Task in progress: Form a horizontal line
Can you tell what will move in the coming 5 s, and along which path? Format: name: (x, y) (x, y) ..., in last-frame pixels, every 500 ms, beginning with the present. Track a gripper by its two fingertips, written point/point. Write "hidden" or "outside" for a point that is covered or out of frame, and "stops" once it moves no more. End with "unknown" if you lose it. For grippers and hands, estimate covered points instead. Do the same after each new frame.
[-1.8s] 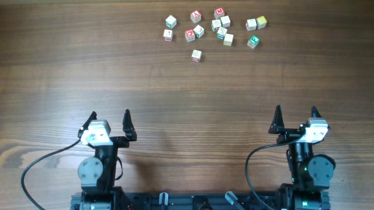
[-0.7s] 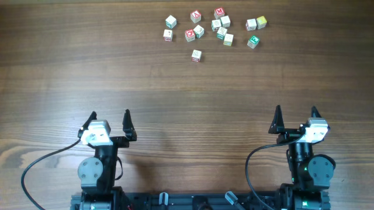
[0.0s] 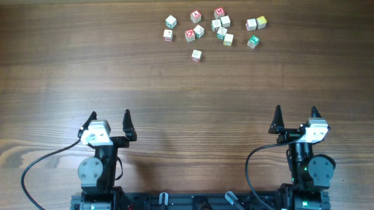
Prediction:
robot's left gripper: (96, 113)/(127, 111) (96, 113)/(127, 111) (109, 107)/(139, 113) (108, 107)/(139, 114) (106, 94)/(137, 97) (120, 94)/(148, 99) (121, 81)/(149, 86) (130, 51)/(159, 53) (151, 46)/(178, 48) (173, 48)/(198, 54) (187, 52)/(208, 62)

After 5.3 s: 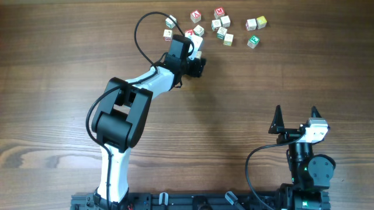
robot's left gripper: (190, 56)/(205, 62) (193, 58)/(201, 61) (192, 62)/(199, 64) (184, 49)/(208, 56) (187, 52)/(208, 59) (194, 55)/(200, 57) (191, 71)/(197, 72) (186, 79)/(192, 80) (181, 84)/(194, 85) (184, 83)/(191, 83) (184, 82)/(192, 82)

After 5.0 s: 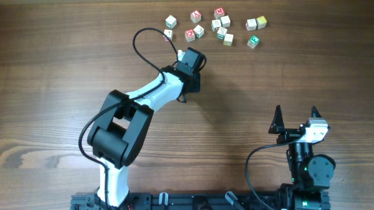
robot's left gripper: (184, 82)/(192, 82) (183, 82)/(196, 82) (175, 85)/(200, 87) (151, 83)/(182, 84) (109, 103)/(146, 99) (76, 139)/(113, 125) (66, 157)/(97, 132) (51, 170)/(72, 137) stops

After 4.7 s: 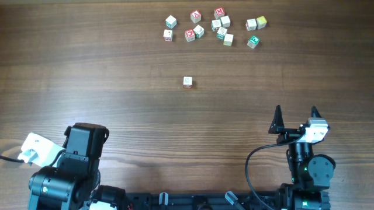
robot's right gripper: (279, 106)/(312, 107) (279, 106)/(312, 107) (279, 106)/(312, 107) (279, 106)/(312, 107) (271, 107)/(290, 104) (277, 106)/(297, 95) (279, 60)/(300, 53) (245, 32)/(258, 30) (216, 44)/(232, 45) (221, 23)/(245, 27) (225, 18)/(252, 21)

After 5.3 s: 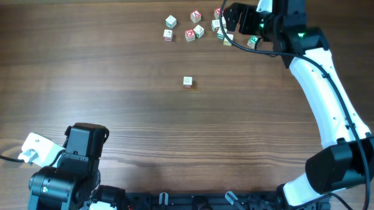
robot's right gripper: (225, 12)/(252, 15) outside outside (192, 7)/(213, 15) (200, 6)/(219, 17) (200, 8)/(219, 19) (201, 9)/(219, 20) outside (211, 14)/(211, 14) (213, 20)/(213, 20) (225, 6)/(225, 7)

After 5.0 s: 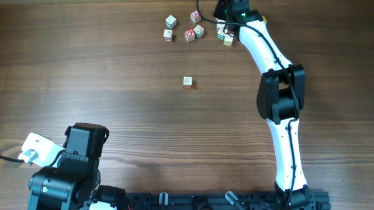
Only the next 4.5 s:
white picture block with green side: (220, 25) (221, 26) (221, 26) (221, 27) (220, 28) (218, 31) (214, 37) (206, 45) (206, 45) (206, 48)
white block with green letter side: (222, 33) (222, 33) (222, 33) (222, 33) (222, 33) (221, 37) (219, 43) (219, 46) (223, 47) hidden
robot's right gripper: (225, 6)/(225, 7) (224, 12)/(224, 12) (222, 19)/(222, 19) (221, 21)/(221, 21) (218, 14)/(218, 14) (222, 16)/(222, 16) (219, 22)/(219, 22) (203, 33)/(206, 34) (197, 28)/(216, 32) (194, 32)/(214, 40)

